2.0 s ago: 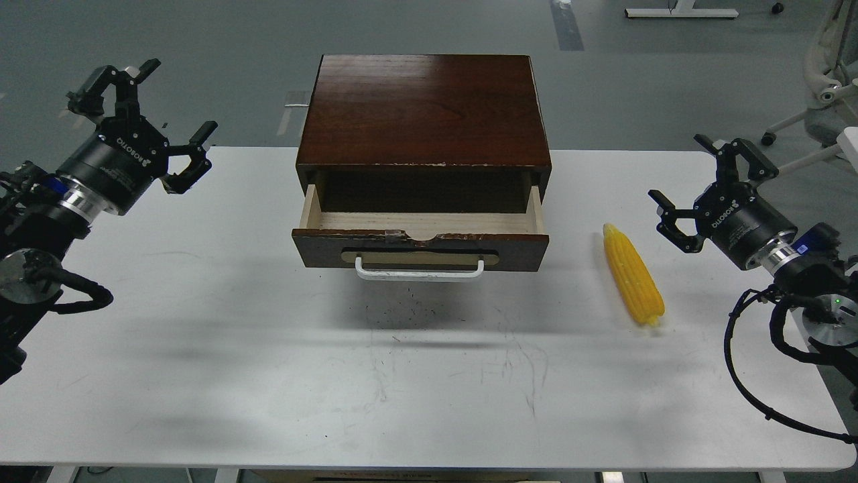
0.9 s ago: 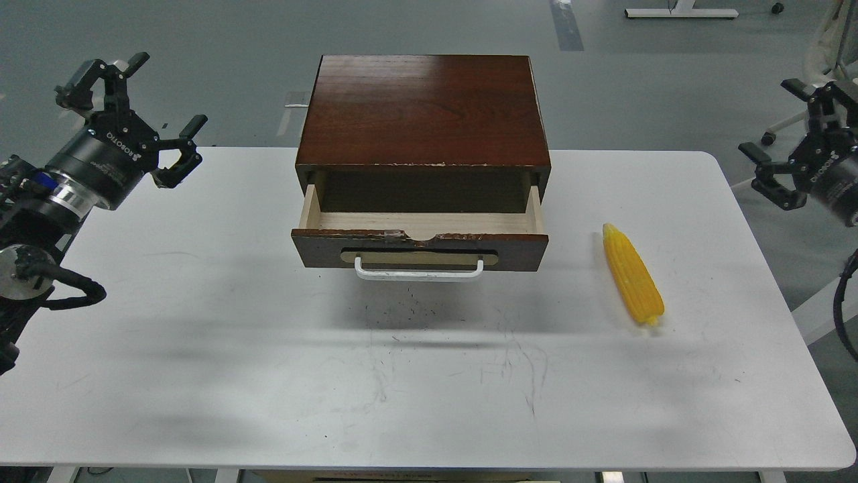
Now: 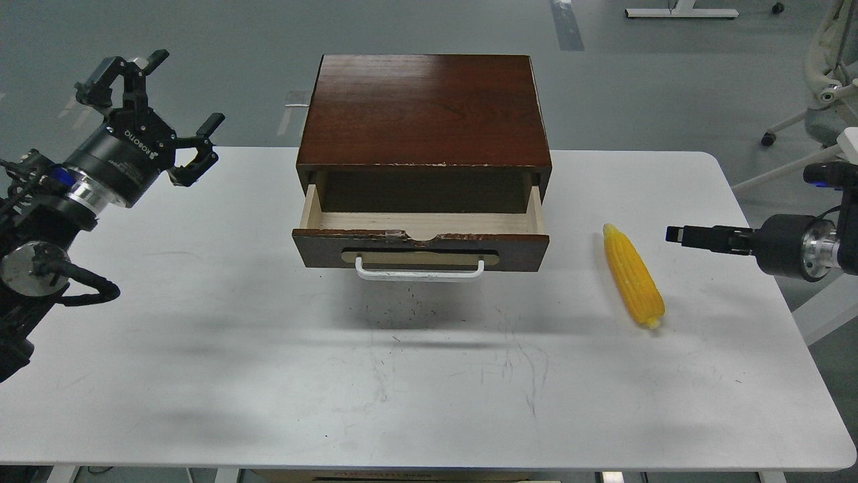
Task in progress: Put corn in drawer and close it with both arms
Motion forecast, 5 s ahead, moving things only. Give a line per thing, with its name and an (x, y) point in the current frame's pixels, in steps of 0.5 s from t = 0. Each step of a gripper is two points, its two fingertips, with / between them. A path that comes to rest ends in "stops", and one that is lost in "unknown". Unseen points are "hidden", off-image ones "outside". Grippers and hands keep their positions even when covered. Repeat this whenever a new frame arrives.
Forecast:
yellow corn cob: (634, 276) (634, 276) (634, 276) (630, 276) (574, 240) (509, 195) (446, 154) (438, 182) (432, 200) (442, 197) (442, 197)
robot's left gripper: (161, 49)/(216, 107) (164, 48)/(218, 106) (161, 47)/(215, 105) (160, 48)/(215, 106) (154, 43)/(210, 102) (146, 34)/(203, 95) (132, 22)/(191, 86) (132, 22)/(190, 87) (132, 23)/(191, 87) (129, 20)/(188, 85) outside/(190, 60)
robot's right gripper: (668, 238)/(709, 243) (632, 257)/(673, 261) (609, 271)/(648, 273) (614, 281)/(624, 282) (623, 181)/(631, 180) (489, 108)/(495, 103) (465, 171)/(467, 164) (441, 211)/(445, 190) (443, 226)/(452, 181) (427, 162)/(454, 112) (601, 22)/(607, 69)

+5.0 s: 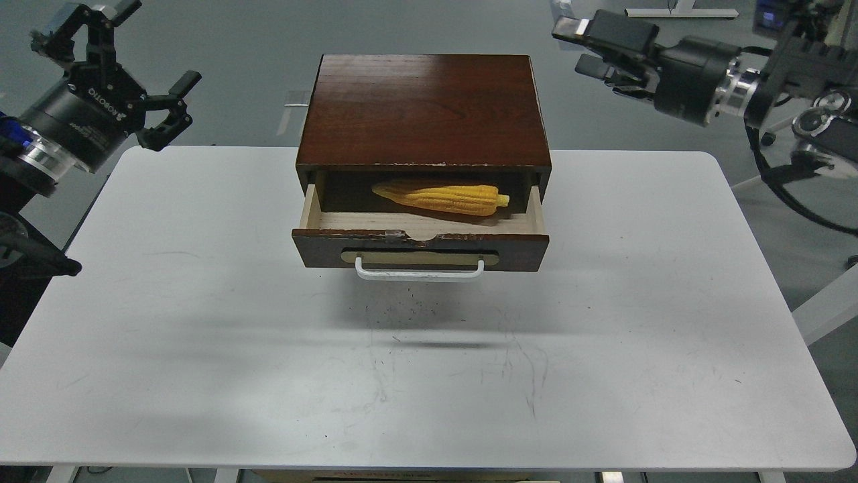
yellow corn cob: (442, 197) (442, 197) (442, 197) (442, 197) (442, 197) (442, 197) (442, 196) (440, 191) (440, 181) (440, 172) (440, 164)
wooden drawer with white handle: (421, 224) (421, 224) (421, 224) (421, 224) (421, 224) (421, 224) (421, 223) (420, 218) (420, 207) (420, 196) (421, 184)
robot's left gripper: outside/(190, 59) outside/(267, 41) (495, 168)/(489, 162) (509, 329)/(509, 329) (451, 326)/(451, 326) (436, 302)/(436, 302) (425, 288)/(425, 288) (417, 274)/(417, 274) (409, 252)/(409, 252) (401, 241)/(401, 241) (394, 227)/(394, 227)
robot's right gripper: (605, 22)/(610, 70) (736, 102)/(703, 155) (734, 141)/(703, 190) (733, 146)/(702, 195) (727, 156)/(697, 204) (727, 161)/(697, 209) (726, 162)/(697, 209) (726, 166)/(697, 213) (724, 170)/(696, 217) (724, 175)/(695, 222) (722, 179)/(694, 226)

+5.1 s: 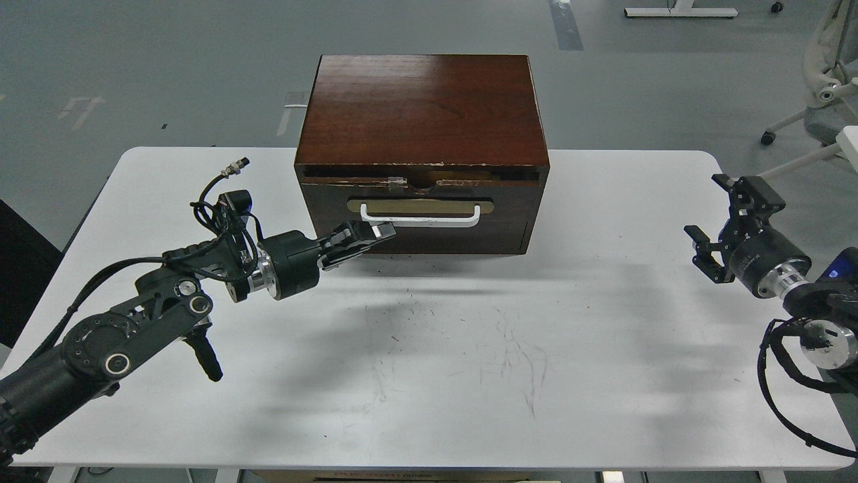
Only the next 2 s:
robot's left gripper: (393, 225)/(393, 225) (389, 216)/(389, 216) (394, 221)/(394, 221) (339, 120)/(354, 171) (223, 90)/(256, 144)
robot's right gripper: (722, 179)/(694, 226) (721, 179)/(694, 226) (722, 179)/(694, 226) (728, 173)/(698, 220) (721, 157)/(687, 204)

